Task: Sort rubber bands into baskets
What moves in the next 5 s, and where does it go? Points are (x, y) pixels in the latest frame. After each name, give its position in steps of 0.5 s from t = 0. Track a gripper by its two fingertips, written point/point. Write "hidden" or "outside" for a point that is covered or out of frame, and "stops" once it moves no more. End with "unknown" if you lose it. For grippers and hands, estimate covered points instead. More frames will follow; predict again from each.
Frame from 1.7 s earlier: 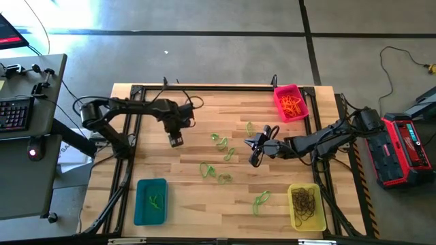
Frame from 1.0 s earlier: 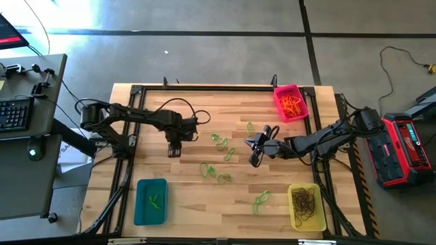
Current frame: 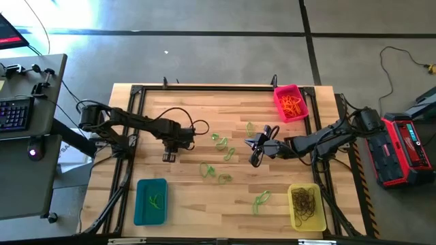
robot's left gripper: (174, 145)/(173, 148) (170, 152)/(170, 152) (157, 181)/(157, 181) (153, 205)/(153, 205) (152, 197)/(152, 197) (154, 202)/(153, 206) (166, 188)/(165, 191) (190, 168)/(190, 169) (203, 152)/(202, 153) (214, 147)/(214, 152) (215, 134)/(216, 138)

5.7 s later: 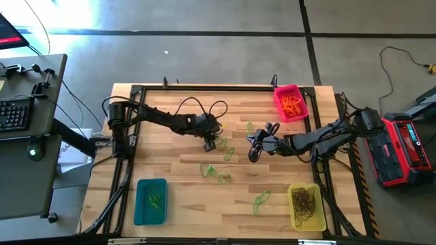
small coiled green rubber band: hidden (215, 140) hidden (197, 147) hidden hidden hidden hidden hidden hidden hidden
robot's left gripper: (215, 133)/(216, 137) (215, 132)/(215, 132) (210, 133)/(210, 134) (197, 150)/(197, 150) (181, 169)/(181, 169) (169, 181)/(169, 181) (166, 183)/(166, 183) (163, 189)/(163, 189) (158, 203)/(158, 203) (157, 197)/(157, 197) (156, 195)/(157, 200)

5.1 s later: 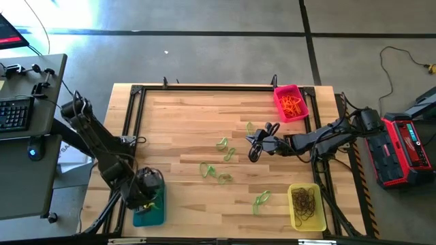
green rubber band: (250, 129) (250, 129) (250, 129) (250, 129) (250, 129) (250, 129) (250, 129) (249, 129) (248, 129) (240, 136) (234, 142)
robot's left gripper: (156, 195)/(156, 200) (168, 180)/(168, 185) (191, 155)/(192, 159) (208, 146)/(209, 149) (221, 143)/(221, 143) (220, 143)/(220, 143) (220, 141)/(220, 141) (220, 142)/(220, 142) (220, 143)/(220, 144) (221, 145)/(221, 145) (220, 148)/(220, 151)
robot's right gripper: (246, 137)/(246, 137) (246, 137)/(246, 137) (245, 139)/(246, 138) (246, 137)/(246, 137) (245, 139)/(247, 136) (245, 149)/(247, 146) (251, 138)/(255, 133) (249, 134)/(254, 131) (246, 135)/(249, 132) (245, 137)/(245, 136) (235, 145)/(235, 144)

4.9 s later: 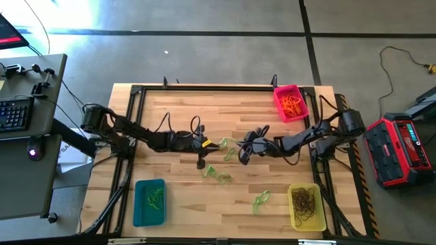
green rubber band: (234, 141) (231, 144) (227, 147) (224, 150) (223, 150) (223, 150) (223, 150) (224, 150) (224, 148) (216, 148) (187, 171)
robot's left gripper: (220, 148)/(220, 149) (220, 151)/(220, 156) (224, 153)/(223, 158) (224, 149)/(224, 153) (221, 155)/(221, 159) (221, 149)/(221, 154) (225, 146)/(225, 153) (226, 147)/(226, 154) (225, 150)/(225, 151) (220, 141)/(220, 141) (190, 168)/(190, 168)
robot's right gripper: (237, 143)/(237, 143) (229, 150)/(229, 150) (227, 153)/(227, 153) (227, 153)/(227, 153) (227, 152)/(227, 152) (227, 151)/(227, 151) (227, 151)/(227, 151) (227, 152)/(227, 152) (226, 151)/(227, 151) (226, 141)/(227, 137) (228, 144)/(229, 140)

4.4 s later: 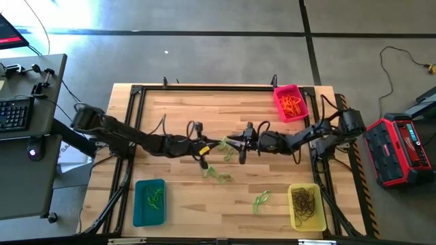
green rubber band: (221, 143) (192, 167) (163, 191) (155, 199) (156, 197) stops
robot's left gripper: (222, 142)/(222, 142) (197, 160)/(197, 160) (170, 186)/(170, 186) (158, 195)/(158, 195) (155, 192)/(154, 196) (163, 185)/(162, 190) (191, 172)/(191, 173) (201, 162)/(201, 162) (205, 162)/(205, 162) stops

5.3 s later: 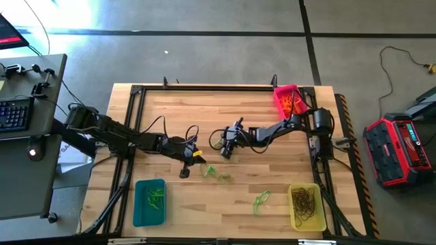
green rubber band: (219, 144) (219, 149) (213, 152) (211, 154) (210, 152) (205, 148) (196, 148) (178, 168) (153, 197) (156, 195) (157, 196)
green rubber band: (225, 153) (220, 152) (214, 155) (211, 155) (211, 154) (205, 149) (197, 149) (178, 169) (153, 199) stops
robot's left gripper: (206, 162)/(206, 162) (208, 155)/(208, 158) (209, 154)/(209, 160) (211, 148)/(213, 154) (210, 150)/(211, 150) (206, 144)/(206, 144) (201, 140)/(201, 140) (184, 168)/(184, 168) (160, 197)/(160, 197) (152, 198)/(152, 200) (154, 196)/(155, 201)
robot's right gripper: (220, 142)/(222, 138) (218, 145)/(218, 145) (213, 151)/(213, 150) (211, 152)/(211, 152) (211, 156)/(211, 153) (211, 154)/(213, 148) (212, 152)/(214, 145) (213, 154)/(214, 146) (214, 153)/(215, 147) (223, 146)/(225, 139) (233, 148)/(234, 142)

